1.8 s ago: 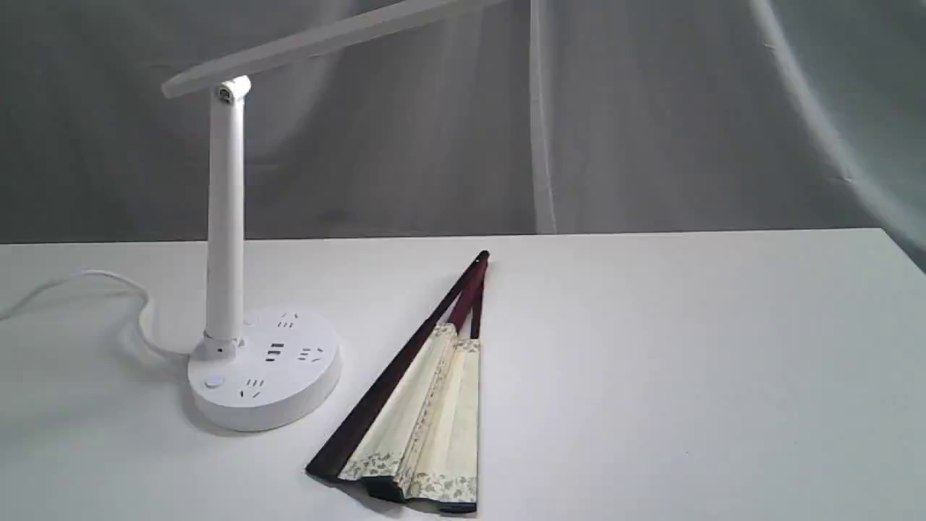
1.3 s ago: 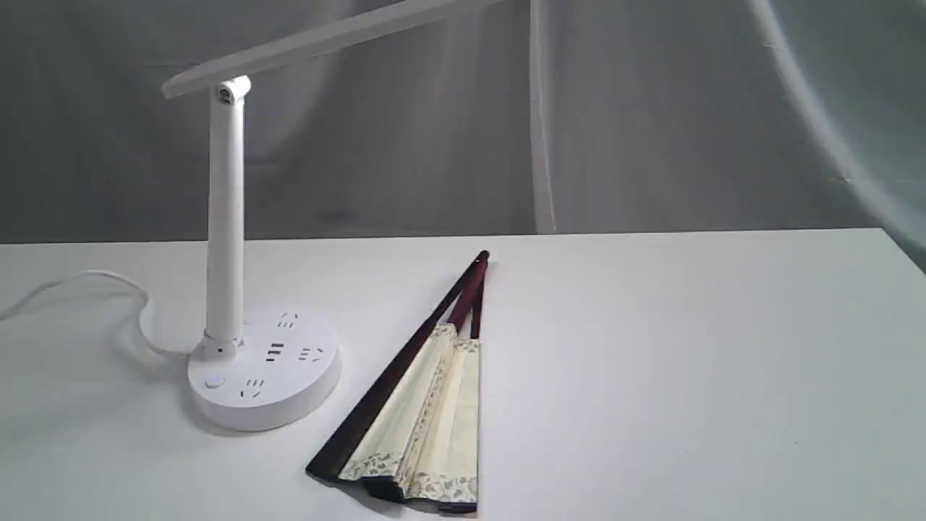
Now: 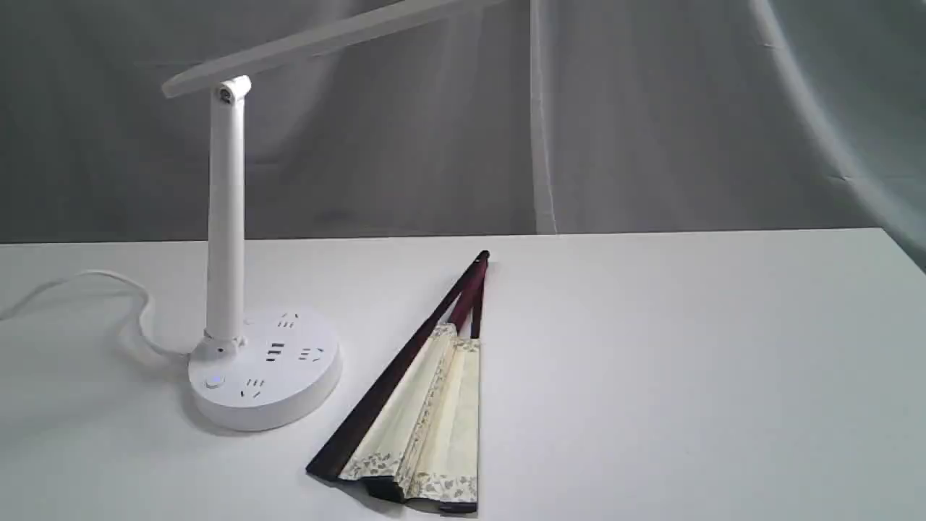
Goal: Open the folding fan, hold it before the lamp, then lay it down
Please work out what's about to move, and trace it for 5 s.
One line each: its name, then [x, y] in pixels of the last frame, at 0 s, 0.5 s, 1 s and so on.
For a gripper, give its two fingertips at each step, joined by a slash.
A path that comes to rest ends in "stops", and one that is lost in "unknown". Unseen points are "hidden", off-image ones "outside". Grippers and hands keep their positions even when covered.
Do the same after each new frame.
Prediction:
robot's left gripper: outside outside outside outside [11, 419]/[18, 419] [102, 443]/[108, 443] [240, 463]/[258, 467] [299, 444]/[330, 453] [366, 435]/[395, 446] [375, 424]/[432, 441] [391, 424]/[432, 437]
robot's right gripper: outside outside outside [893, 310]/[893, 310] [851, 364]/[851, 364] [732, 428]/[732, 428] [715, 454]/[718, 454] [716, 425]/[738, 423] [725, 468]/[747, 465] [724, 461]/[746, 459] [723, 459]/[746, 456]

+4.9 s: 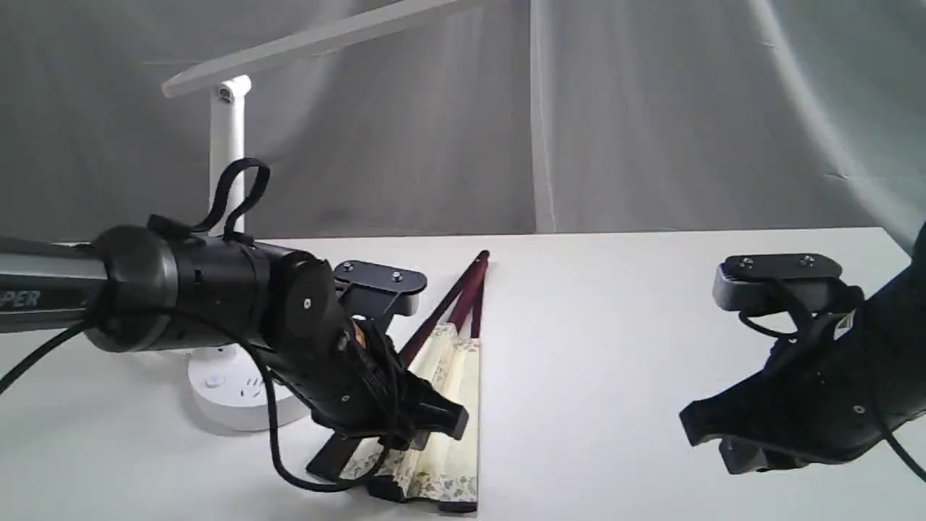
cream folding fan with maroon ribs: [420, 401] [434, 404] [449, 407] [463, 410] [502, 446] [530, 452] [535, 435] [535, 423] stops
robot's left gripper: [383, 426]/[433, 441] [390, 428]/[441, 443] [398, 442]/[430, 457] [400, 446]/[420, 473] [420, 445]/[422, 481] [437, 428]/[427, 464] [447, 395]/[441, 430] [456, 358]/[457, 411] [432, 382]/[465, 419] [398, 446]/[444, 469] [397, 461]/[446, 479]
robot's right gripper: [723, 459]/[746, 457] [726, 459]/[749, 456] [727, 460]/[749, 458] [720, 464]/[773, 455] [723, 472]/[777, 464] [721, 480]/[775, 472] [661, 422]/[709, 418] [643, 387]/[688, 385] [616, 398]/[669, 394] [599, 384]/[644, 387] [559, 397]/[599, 409]

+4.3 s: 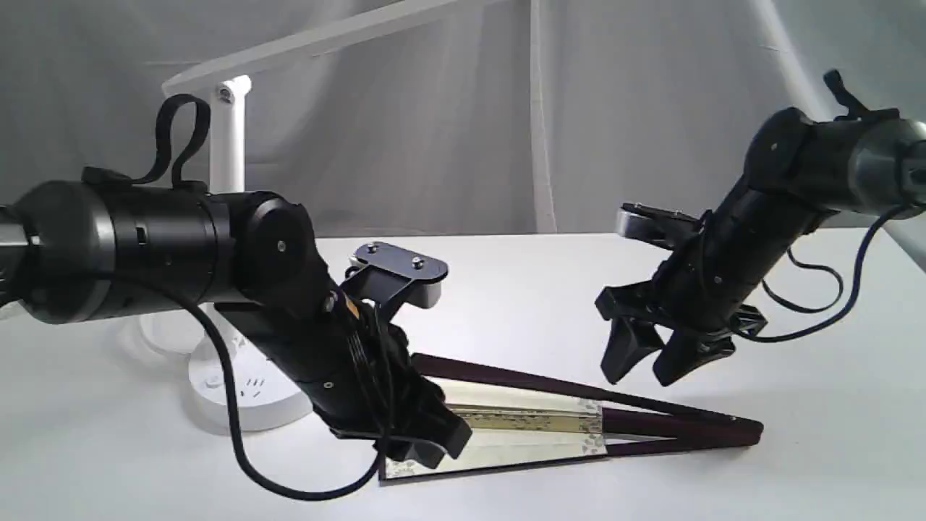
cream folding fan with maroon ribs: [535, 423] [531, 424] [526, 425] [521, 426] [510, 433] [541, 420] [553, 375] [547, 330] [538, 294] [527, 288] [521, 284]
robot's left gripper: [405, 428]/[449, 453] [394, 458]/[442, 478] [399, 466]/[448, 483] [409, 469]/[459, 483] [410, 469]/[460, 483] [410, 469]/[460, 483] [421, 438]/[472, 449] [431, 420]/[482, 422] [366, 353]/[417, 342] [340, 370]/[390, 366] [314, 382]/[347, 379]
robot's right gripper: [606, 376]/[656, 378] [575, 397]/[617, 404] [535, 384]/[571, 403] [522, 377]/[558, 395] [516, 391]/[542, 407] [554, 394]/[563, 401] [560, 350]/[565, 354] [556, 281]/[560, 285] [544, 257]/[547, 262] [538, 248]/[541, 253] [538, 248]/[541, 253]

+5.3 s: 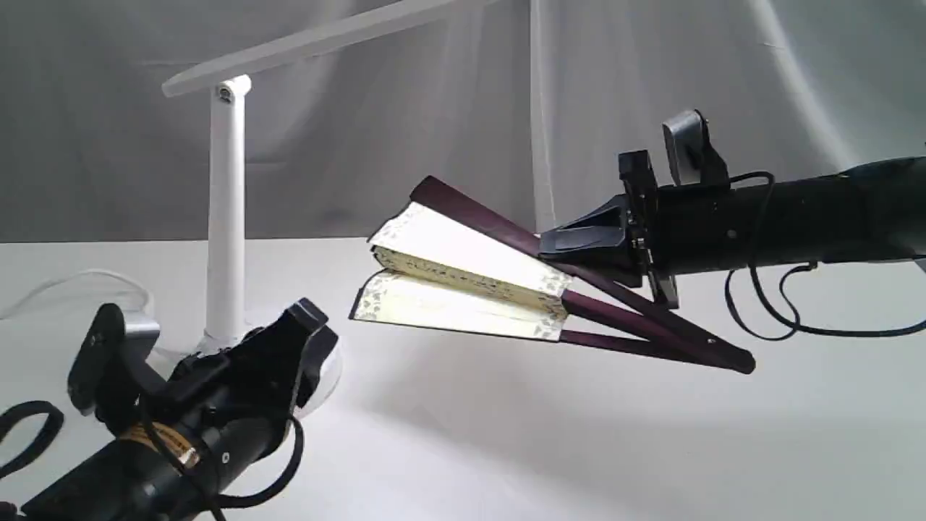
cream folding fan with maroon ribs: [521, 284] [524, 291] [527, 292] [531, 288] [528, 297] [526, 285] [523, 276] [524, 279] [527, 286] [531, 292] [550, 324]
robot's left gripper: [310, 355]/[329, 331] [356, 393]/[356, 363] [409, 404]/[397, 358] [415, 315]/[400, 272] [432, 328]/[421, 284] [457, 337]/[447, 292] [408, 322]/[393, 279] [424, 321]/[414, 278] [436, 323]/[428, 299] [433, 307]/[432, 303] [451, 315]/[450, 313]
robot's right gripper: [538, 248]/[541, 253] [540, 258]/[542, 263] [540, 258]/[542, 263] [540, 258]/[542, 263] [540, 259]/[543, 264] [538, 240]/[540, 245] [538, 240]/[540, 245] [538, 242]/[540, 247] [539, 248]/[541, 254] [541, 257]/[544, 263] [536, 248]/[552, 279]

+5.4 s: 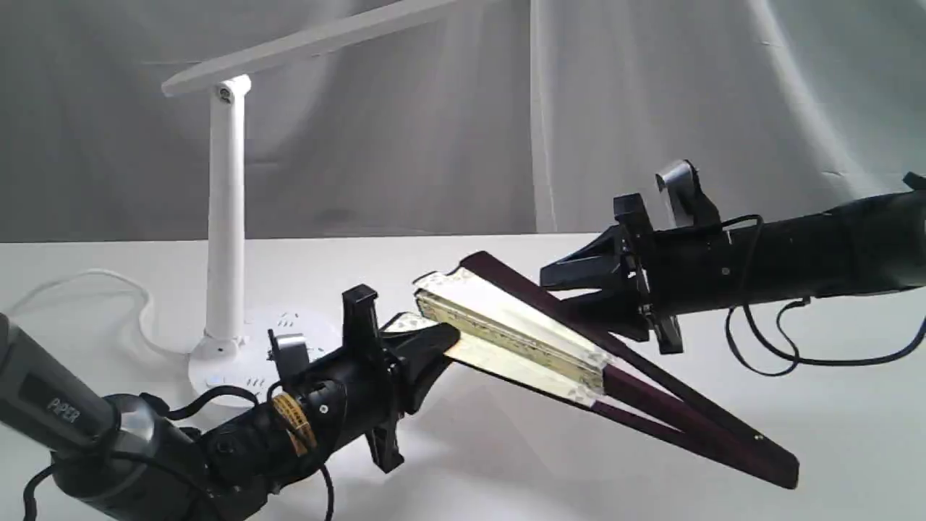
cream folding fan with maroon ribs: [572, 363] [588, 366] [605, 369] [608, 366] [599, 360] [585, 337] [570, 313] [560, 302] [553, 298] [545, 294] [546, 292]
robot's left gripper: [460, 338]/[460, 336] [482, 341]/[482, 340] [485, 328]/[485, 327] [485, 328]/[485, 326] [476, 344]/[476, 343] [463, 333]/[463, 332] [403, 356]/[403, 354] [321, 364]/[321, 363] [295, 379]/[295, 377] [325, 395]/[324, 393] [333, 418]/[332, 416]
robot's right gripper: [535, 278]/[551, 311] [534, 291]/[548, 324] [536, 295]/[545, 315] [538, 298]/[540, 304] [539, 291]/[542, 297] [607, 250]/[609, 256] [679, 231]/[680, 237] [730, 220]/[731, 226] [754, 216]/[754, 223] [786, 221]/[786, 229] [789, 222]/[788, 230]

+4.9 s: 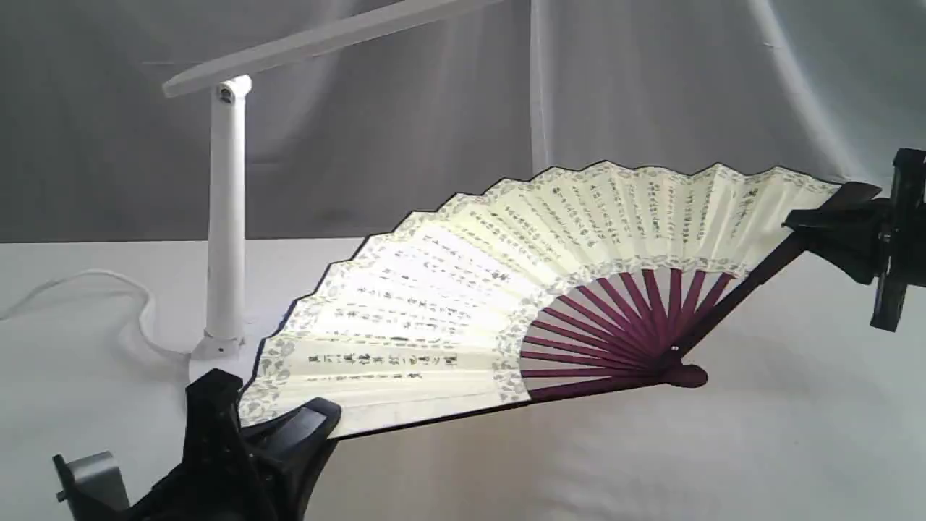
cream folding fan with maroon ribs: [547, 295] [543, 278] [524, 243] [508, 192] [489, 157] [470, 146] [461, 137] [457, 133] [462, 143] [489, 179] [506, 220]
robot's left gripper: [332, 415]/[332, 412] [322, 399]/[321, 397] [290, 376]/[289, 374] [284, 365]/[283, 362] [246, 329]/[244, 326] [217, 319]/[214, 315] [209, 313]/[205, 309] [209, 313]/[205, 309] [213, 320]/[210, 316] [246, 349]/[243, 345] [279, 378]/[277, 374]
robot's right gripper: [789, 222]/[788, 230] [793, 205]/[793, 213] [802, 152]/[802, 160] [830, 64]/[829, 74] [845, 10]/[843, 22] outside/[819, 6] outside/[818, 2] outside/[818, 2] outside/[817, 4] [811, 38]/[811, 49] [798, 110]/[799, 120]

